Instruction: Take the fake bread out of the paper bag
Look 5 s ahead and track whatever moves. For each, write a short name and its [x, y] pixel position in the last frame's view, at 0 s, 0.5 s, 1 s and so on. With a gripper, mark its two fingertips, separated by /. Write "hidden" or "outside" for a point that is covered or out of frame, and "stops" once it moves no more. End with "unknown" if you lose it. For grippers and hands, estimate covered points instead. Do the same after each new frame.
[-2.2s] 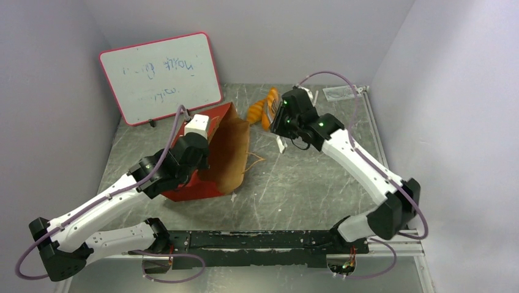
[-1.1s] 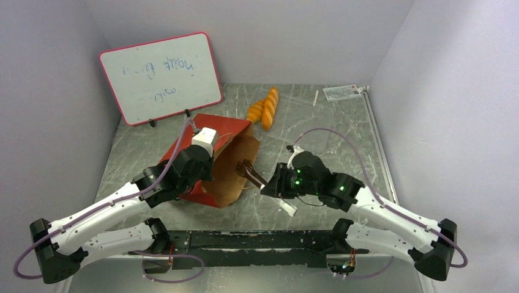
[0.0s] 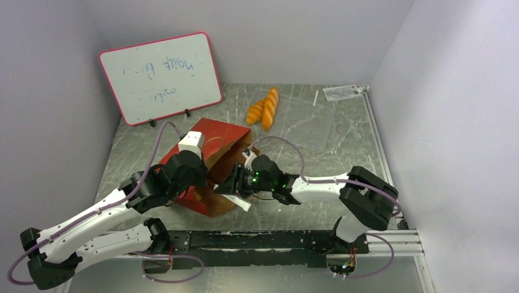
red paper bag: [208, 167] [206, 167] [205, 167] [204, 169] stops
white-handled tongs: [221, 191] [218, 193] [217, 198] [215, 201] [214, 203] [211, 206] [217, 205] [222, 200] stops
robot's left gripper: [207, 169]/[207, 169] [205, 170]/[205, 170] [205, 172]/[205, 172] [207, 176]/[207, 176] [207, 178]/[207, 178] [203, 181]/[203, 181] [202, 182]/[202, 182] [205, 180]/[205, 180] stops
robot's right gripper: [216, 191]/[222, 193] [213, 192]/[220, 195] [210, 194]/[218, 197] [218, 196]/[228, 195] [220, 210]/[230, 206] [215, 215]/[219, 213] [222, 211]/[222, 211] [225, 204]/[226, 203] [226, 201]/[239, 193] [229, 198]/[243, 190] [221, 202]/[233, 193]

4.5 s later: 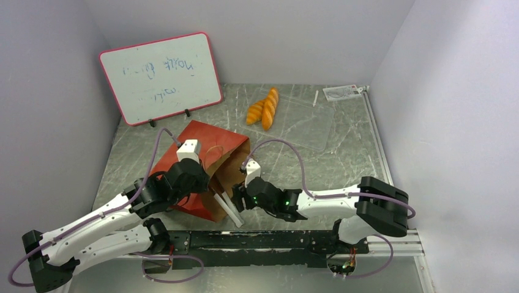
white-handled tongs: [223, 202] [221, 202] [220, 202] [219, 205] [218, 207] [219, 197] [223, 194] [226, 192] [225, 189] [222, 188] [218, 186]
robot's right gripper: [232, 199]/[245, 190] [221, 200]/[234, 192] [218, 205]/[230, 197] [218, 207]/[226, 202] [219, 209]/[223, 207] [218, 201]/[223, 200] [226, 191]/[229, 193] [229, 188]/[233, 191] [230, 189]/[234, 192] [226, 186]/[231, 189] [221, 185]/[227, 189]

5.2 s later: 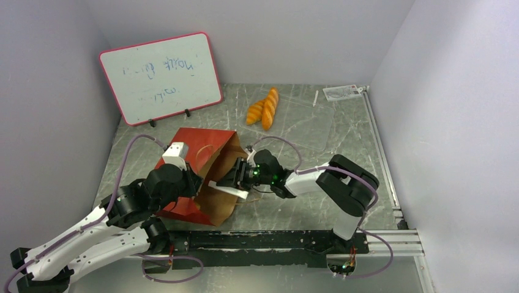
red paper bag: [200, 176] [196, 175] [195, 167] [195, 165] [197, 165] [198, 166] [200, 167] stops
white-handled tongs: [215, 185] [215, 186] [236, 178] [254, 171] [269, 159] [282, 143] [290, 134] [291, 133] stops
brown bread slice: hidden hidden hidden [236, 153] [249, 143] [269, 128] [282, 118] [283, 119] [284, 119] stops
robot's left gripper: [203, 179]/[203, 179] [203, 179]/[203, 179] [203, 168]/[203, 168] [200, 164]/[200, 164] [198, 165]/[198, 165] [198, 165]/[198, 165] [201, 164]/[201, 164] stops
robot's right gripper: [217, 183]/[223, 187] [218, 185]/[219, 186] [237, 177]/[239, 178] [258, 177]/[262, 178] [272, 153]/[276, 155] [288, 138]/[292, 140] [292, 134]/[296, 137] [293, 131]/[299, 135] [293, 134]/[301, 139] [294, 132]/[301, 137] [296, 130]/[304, 135]

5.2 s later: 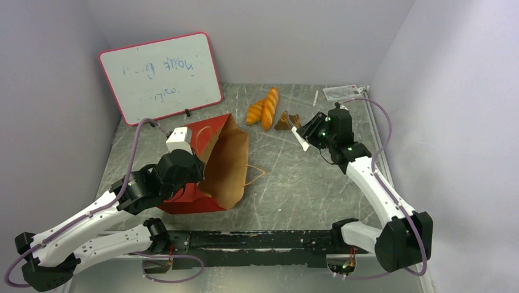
red paper bag: [204, 166] [208, 167] [212, 167] [215, 166] [217, 164] [217, 168] stops
white-handled tongs: [296, 132] [295, 140] [293, 150] [278, 167] [257, 185] [244, 178] [233, 172] [231, 175] [230, 189] [229, 191] [227, 193]
robot's left gripper: [204, 164]/[204, 164] [206, 166]/[206, 166] [212, 168]/[212, 168] [218, 168]/[218, 168] [219, 164]/[219, 164] [213, 166]/[213, 166] [217, 170]/[217, 170] [219, 171]/[219, 171] [220, 172]/[220, 172] stops
robot's right gripper: [298, 130]/[305, 135] [301, 132]/[306, 135] [298, 150]/[303, 153] [293, 164]/[297, 166] [262, 184]/[266, 185] [246, 175]/[251, 178] [238, 168]/[244, 171] [235, 167]/[241, 169] [232, 166]/[237, 168] [224, 174]/[232, 174] [222, 200]/[236, 192]

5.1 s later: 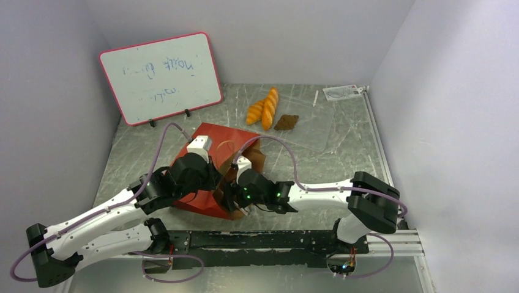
red paper bag: [217, 170] [217, 170] [217, 169] [217, 170] [217, 170] [216, 169] [214, 168] [211, 168] [206, 169] stops
white-handled tongs: [226, 193] [226, 194] [226, 194] [228, 190] [230, 185] [228, 182] [224, 180] [219, 179] [216, 178] [219, 177] [234, 174]
robot's right gripper: [222, 202]/[237, 194] [226, 199]/[242, 190] [225, 197]/[233, 192] [227, 193]/[231, 191] [233, 189]/[238, 189] [232, 184]/[235, 187] [228, 181]/[231, 186] [221, 179]/[225, 184] [216, 178]/[220, 182] [217, 178]/[220, 182] [237, 176]/[240, 179]

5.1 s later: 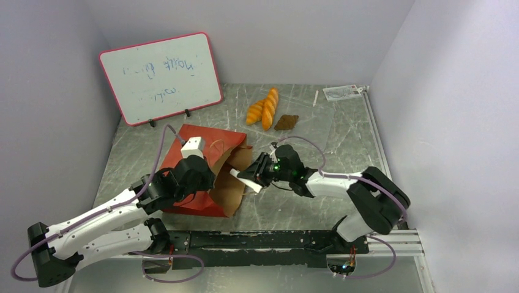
red paper bag: [203, 171] [215, 170] [220, 171] [221, 173] [222, 175] [222, 174] [223, 174] [224, 174] [225, 174] [220, 178] [215, 180]
white-handled tongs: [237, 174] [238, 174] [239, 171] [240, 167] [243, 165] [240, 165] [238, 170] [236, 176] [234, 182] [243, 190] [243, 202]
small golden bread: hidden hidden hidden [214, 202] [213, 202] [217, 202] hidden hidden hidden [205, 206] [205, 207]
robot's left gripper: [214, 176]/[214, 176] [221, 173]/[221, 173] [223, 176]/[223, 176] [221, 175]/[221, 175] [221, 175]/[221, 175] [225, 177]/[225, 177] [226, 176]/[226, 176] [226, 178]/[226, 178] [227, 180]/[227, 180] [221, 183]/[221, 183] [213, 181]/[213, 181]
robot's right gripper: [239, 176]/[241, 179] [240, 175]/[243, 178] [242, 171]/[245, 174] [239, 167]/[243, 169] [244, 166]/[248, 167] [242, 164]/[246, 165] [230, 170]/[234, 171] [228, 188]/[233, 188] [236, 184]/[241, 184] [242, 186]/[247, 185] [246, 204]/[250, 203]

